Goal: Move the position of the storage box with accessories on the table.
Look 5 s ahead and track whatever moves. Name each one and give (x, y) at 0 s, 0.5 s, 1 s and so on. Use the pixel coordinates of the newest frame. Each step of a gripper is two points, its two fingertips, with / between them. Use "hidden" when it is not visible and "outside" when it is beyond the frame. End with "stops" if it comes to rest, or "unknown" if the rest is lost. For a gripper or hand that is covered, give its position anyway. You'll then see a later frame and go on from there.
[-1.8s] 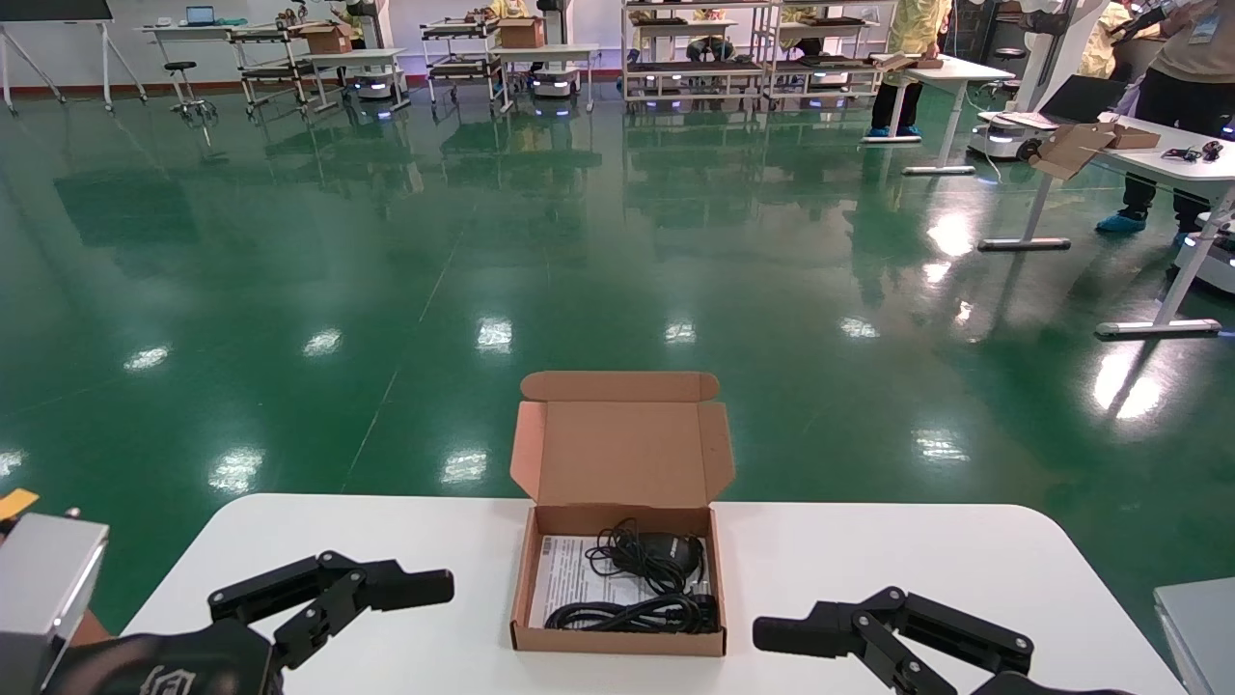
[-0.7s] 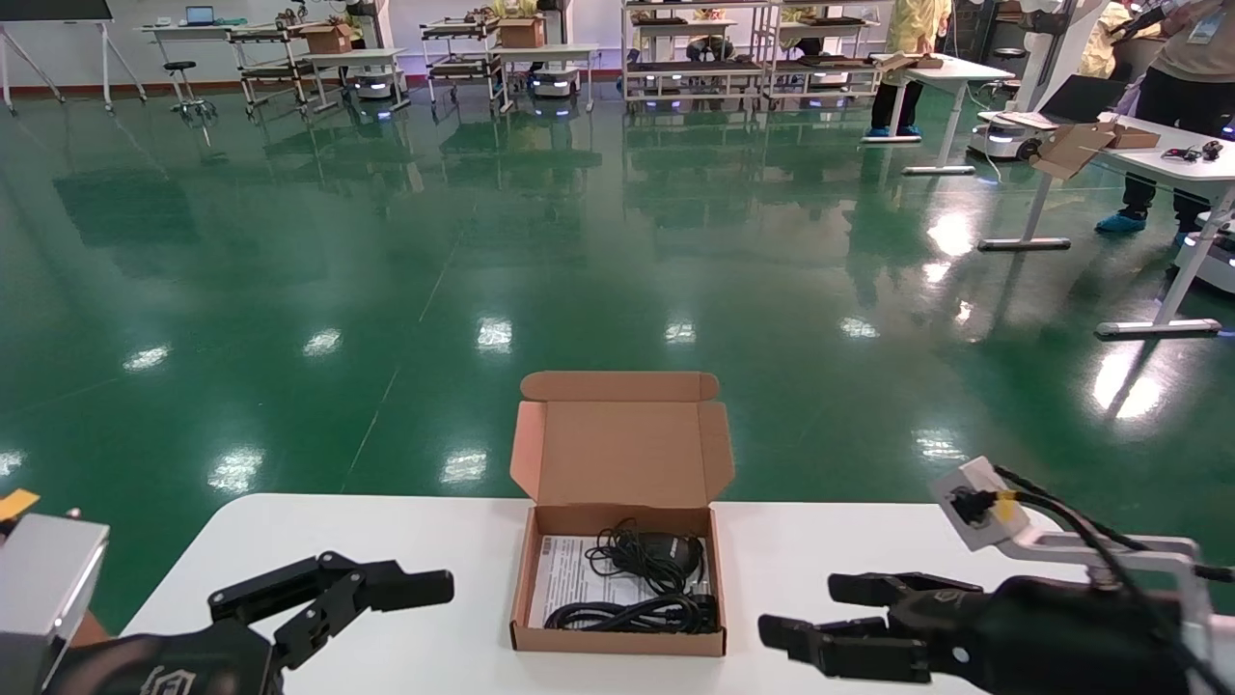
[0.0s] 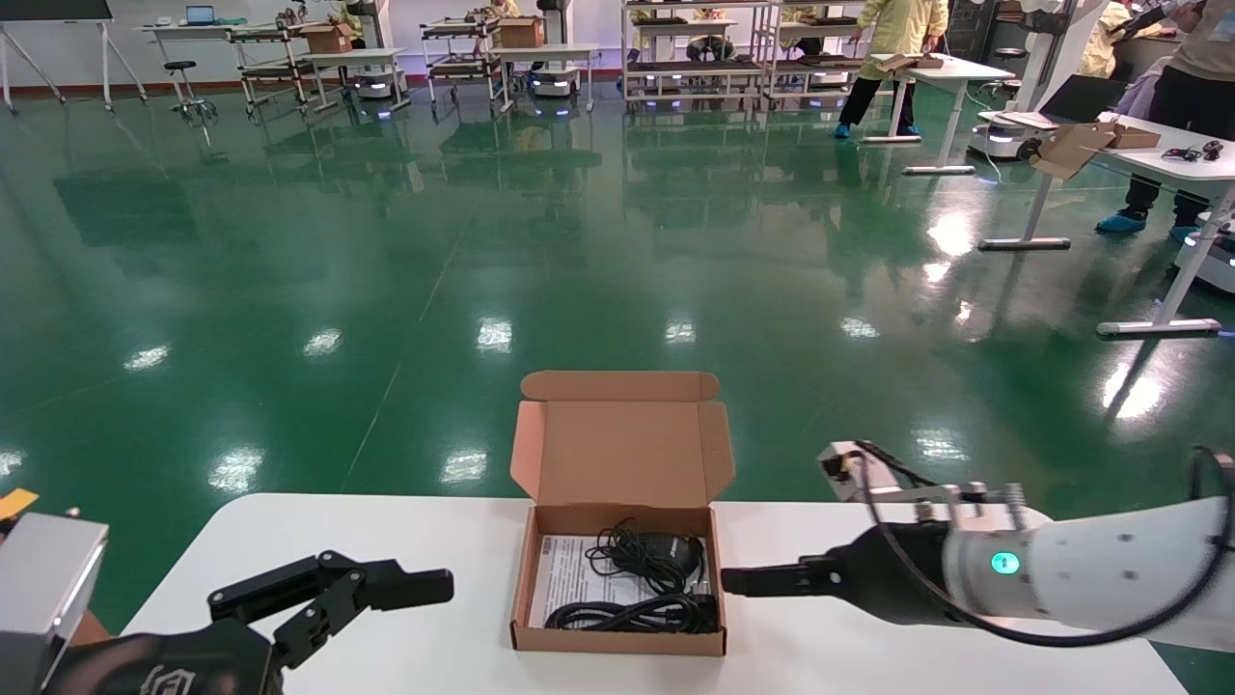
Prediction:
open cardboard box with accessories: (621, 514) (621, 514) (621, 514) (621, 514) (621, 514) (623, 514) (628, 515) (629, 520) (624, 521) (634, 445) (710, 371)
robot's right gripper: (727, 576)/(786, 565) (687, 538)/(743, 522) (691, 577)/(746, 558) (693, 596)/(749, 578) (695, 606)/(752, 589) (704, 606)/(757, 590) (722, 601)/(760, 591) (745, 597)/(759, 593) (764, 581)/(767, 580) (794, 505)/(797, 504) (895, 418)/(898, 417)

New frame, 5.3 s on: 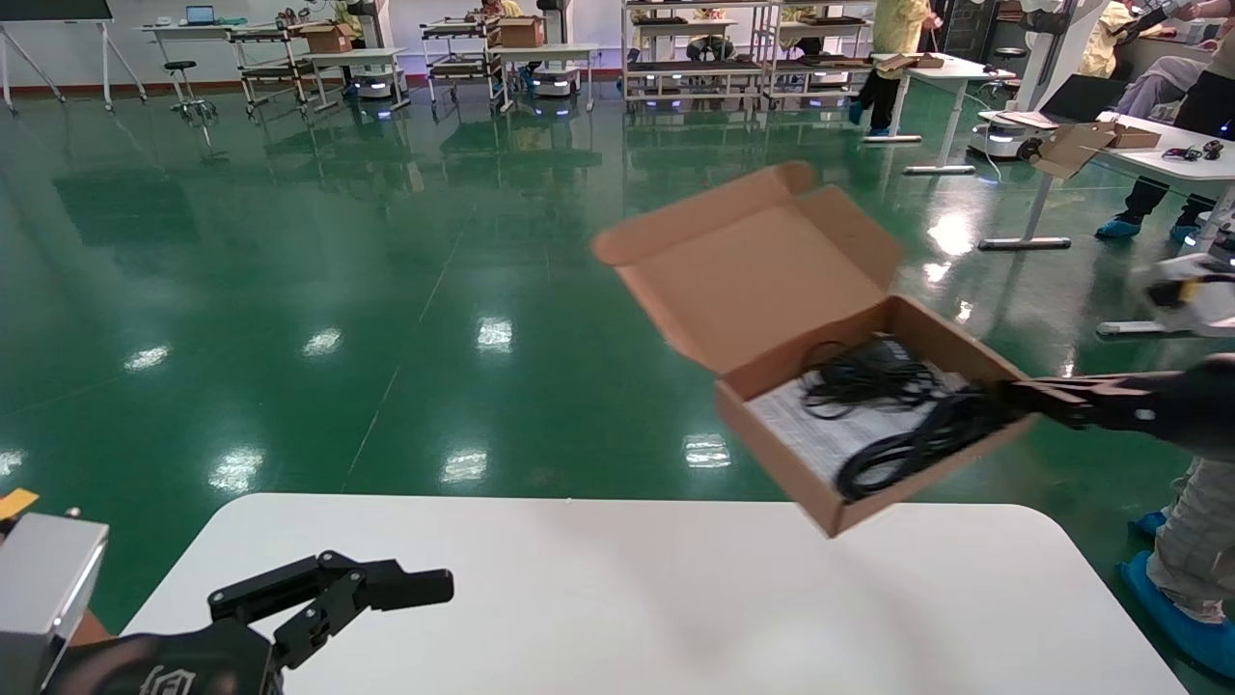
open cardboard box with accessories: (810, 346) (939, 401) (1042, 454) (1041, 497) (1039, 539) (1038, 574) (1039, 578) stops
robot's right gripper: (995, 401)/(999, 399) (1155, 436)/(1160, 435) outside (1233, 599)/outside (1229, 656)/(1233, 656) outside outside (1228, 686)/outside (1199, 615)/outside (1128, 468)/(1196, 464) (1092, 428)/(1151, 419)

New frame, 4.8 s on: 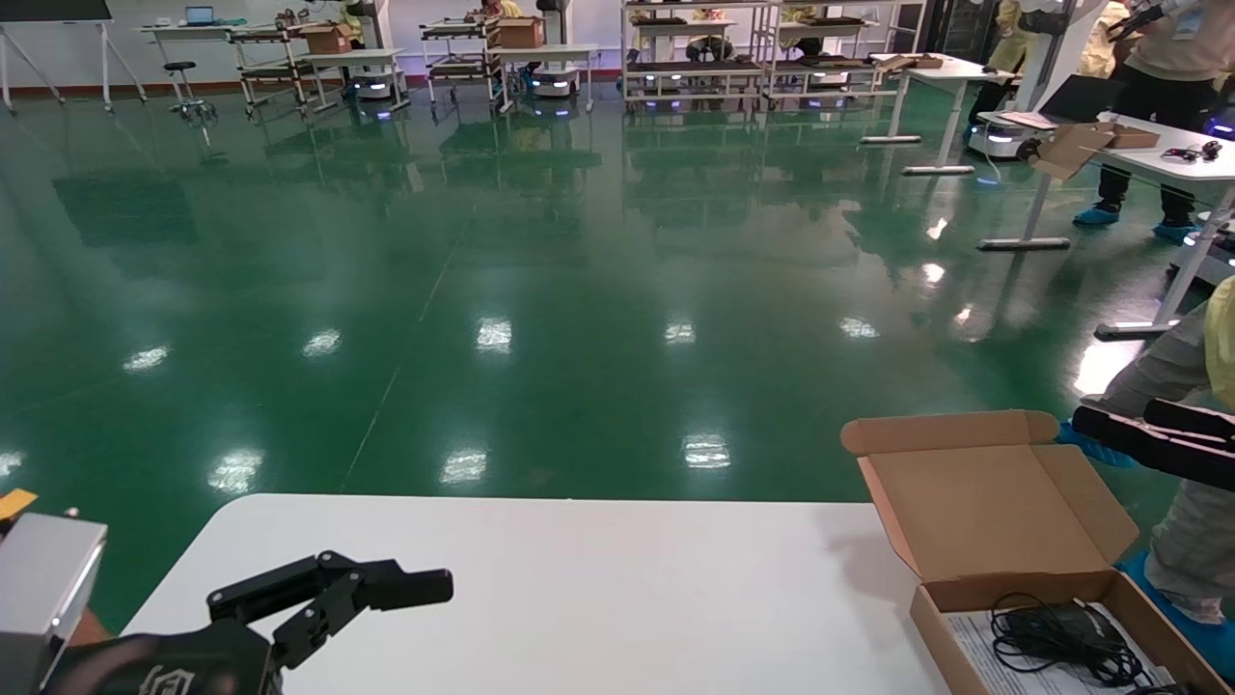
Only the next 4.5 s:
robot's right gripper: (1097, 430)/(1157, 422) (1068, 430)/(1125, 415) (986, 449)/(1031, 412) (902, 520)/(933, 451) (825, 693)/(836, 557) outside outside outside/(777, 692) stops

